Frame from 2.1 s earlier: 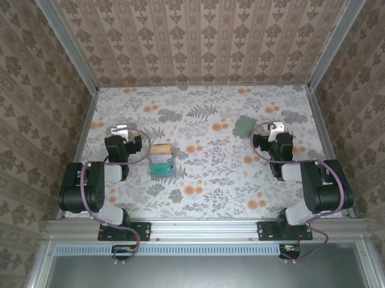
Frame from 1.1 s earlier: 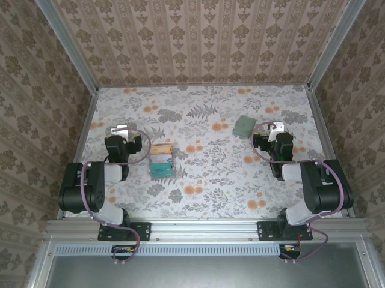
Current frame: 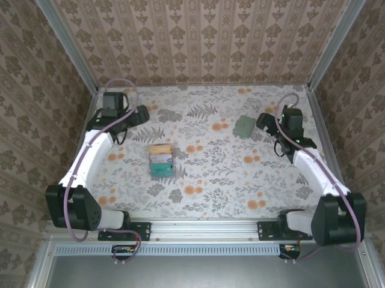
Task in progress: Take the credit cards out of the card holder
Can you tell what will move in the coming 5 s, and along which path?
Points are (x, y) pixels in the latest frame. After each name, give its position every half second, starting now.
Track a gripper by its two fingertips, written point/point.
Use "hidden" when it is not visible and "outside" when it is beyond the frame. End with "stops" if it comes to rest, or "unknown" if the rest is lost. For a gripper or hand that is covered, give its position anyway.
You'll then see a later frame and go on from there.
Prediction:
green card holder: (244, 127) (244, 127) (243, 128) (242, 130) (233, 156) (225, 175) (224, 176) stops
robot's left gripper: (123, 120)/(143, 113) (150, 128)/(171, 125) (148, 133)/(169, 130) (149, 138)/(171, 135) (151, 143)/(172, 141) (165, 151)/(187, 151) (195, 162)/(213, 163) (213, 172)/(222, 174) (217, 173)/(225, 175) (221, 175)/(221, 175) (216, 173)/(216, 173)
robot's right gripper: (262, 118)/(281, 128) (241, 125)/(260, 132) (235, 125)/(253, 130) (235, 128)/(250, 132) (225, 158)/(241, 159) (215, 175)/(234, 174) (235, 172)/(256, 174) (249, 177)/(270, 182) (248, 178)/(269, 183) (248, 179)/(268, 184) (237, 177)/(247, 179)

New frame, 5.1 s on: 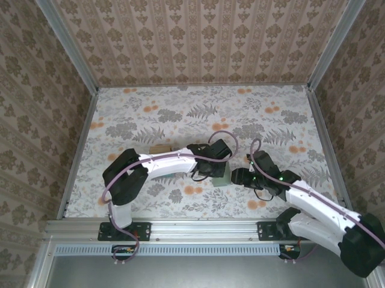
robot's left gripper: (217, 172)/(217, 172) (218, 170)/(218, 170) (215, 170)/(215, 170) (212, 164)/(212, 164) (208, 168)/(212, 168) (204, 167)/(210, 167) (209, 170)/(216, 170) (210, 171)/(217, 173) (213, 172)/(213, 172) stops
robot's right gripper: (233, 177)/(243, 179) (226, 177)/(233, 179) (226, 177)/(232, 179) (225, 176)/(232, 179) (227, 173)/(232, 175) (225, 177)/(227, 178) (230, 176)/(233, 176) (234, 177)/(239, 178) (233, 178)/(239, 179) (223, 171)/(224, 171) (219, 170)/(220, 170)

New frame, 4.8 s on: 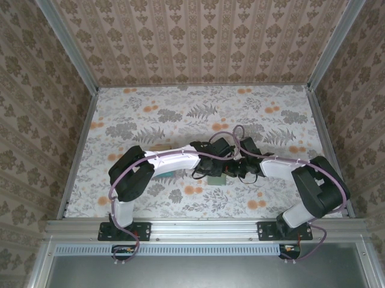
robot's left gripper: (213, 172)/(213, 172) (210, 169)/(210, 169) (201, 167)/(203, 167) (206, 169)/(214, 171) (211, 168)/(219, 170) (209, 170)/(215, 171) (212, 168)/(212, 168) (206, 167)/(206, 167) (195, 163)/(195, 163) (203, 157)/(203, 157) (207, 158)/(207, 158)
robot's right gripper: (220, 171)/(221, 171) (219, 169)/(219, 170) (219, 169)/(219, 169) (224, 165)/(224, 165) (226, 174)/(227, 175) (222, 173)/(222, 173) (221, 173)/(221, 173) (218, 171)/(218, 171) (218, 170)/(218, 170) (217, 157)/(228, 161) (215, 160)/(227, 165)

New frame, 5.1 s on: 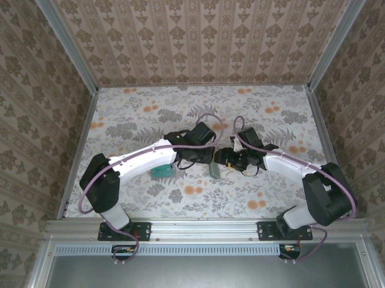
robot's left gripper: (207, 157)/(208, 157) (209, 155)/(209, 155) (202, 157)/(202, 157) (197, 160)/(197, 160) (195, 160)/(198, 160) (197, 155)/(208, 155) (201, 166)/(211, 166) (201, 170)/(211, 170) (205, 171)/(215, 171) (209, 172)/(218, 172) (200, 169)/(210, 169)
robot's right gripper: (215, 160)/(226, 165) (216, 162)/(224, 165) (226, 169)/(230, 170) (230, 172)/(236, 174) (234, 174)/(234, 174) stops

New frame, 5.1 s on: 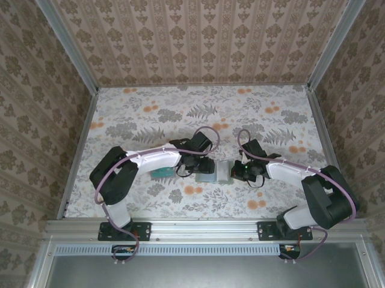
robot's left gripper: (200, 170)/(210, 170) (202, 172)/(213, 172) (210, 170)/(220, 171) (220, 168)/(230, 168) (204, 167)/(207, 167) (203, 170)/(205, 170) (204, 173)/(206, 173) stops
robot's right gripper: (232, 175)/(232, 176) (232, 175)/(232, 176) (232, 176)/(232, 176) (232, 175)/(234, 175) (233, 164)/(236, 165) (221, 166)/(223, 167) (218, 168)/(220, 169) (217, 169)/(219, 170) stops

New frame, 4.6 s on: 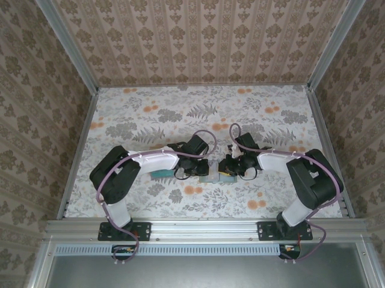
white patterned credit card: (213, 170) (213, 170) (214, 170) (215, 170) (216, 170) (219, 171) (216, 167) (207, 159) (197, 152) (176, 148) (162, 153)
robot's left gripper: (204, 173)/(206, 173) (204, 173)/(206, 173) (204, 173)/(205, 173) (204, 173)/(204, 173) (204, 173)/(204, 173) (204, 173)/(204, 173) (204, 173)/(204, 173) (197, 164)/(203, 164) (162, 144)/(183, 139) (120, 158)/(141, 148) (104, 173)/(126, 162)
robot's right gripper: (218, 171)/(220, 172) (217, 172)/(218, 173) (219, 171)/(220, 171) (219, 170)/(223, 172) (218, 170)/(220, 172) (222, 171)/(224, 172) (231, 170)/(231, 170) (233, 161)/(233, 161) (211, 150)/(211, 150) (177, 145)/(178, 145) (164, 155)/(164, 155)

